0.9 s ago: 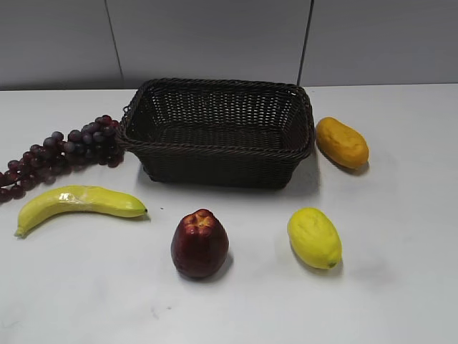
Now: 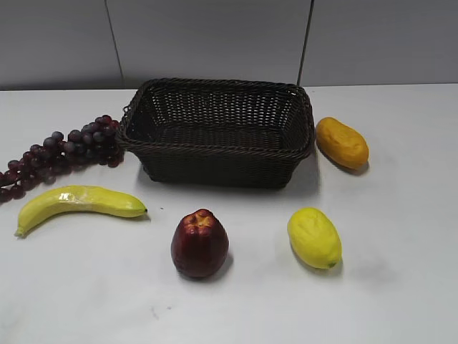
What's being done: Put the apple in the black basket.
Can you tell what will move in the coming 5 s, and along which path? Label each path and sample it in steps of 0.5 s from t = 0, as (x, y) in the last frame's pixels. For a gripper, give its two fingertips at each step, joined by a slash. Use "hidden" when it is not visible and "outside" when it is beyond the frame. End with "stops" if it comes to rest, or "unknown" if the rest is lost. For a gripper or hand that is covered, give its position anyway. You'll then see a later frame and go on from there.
dark red apple: (200, 244) (200, 244) (200, 244) (200, 244) (200, 244) (199, 243) (196, 240) (191, 211) (209, 107) (229, 71) (227, 109)
robot's left gripper: outside outside outside/(21, 101) (158, 147)/(185, 180) (179, 204)/(202, 239) (195, 210)/(217, 243) (195, 220)/(215, 252) (187, 200)/(207, 232) (213, 48)/(239, 79) (222, 59)/(245, 84) (229, 111)/(249, 133)

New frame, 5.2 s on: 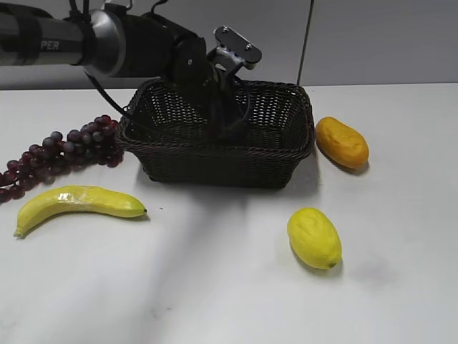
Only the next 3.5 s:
robot's left gripper: (223, 110)/(244, 131) (204, 103)/(236, 120) (141, 57)/(177, 72) (13, 60)/(51, 67) outside outside outside outside

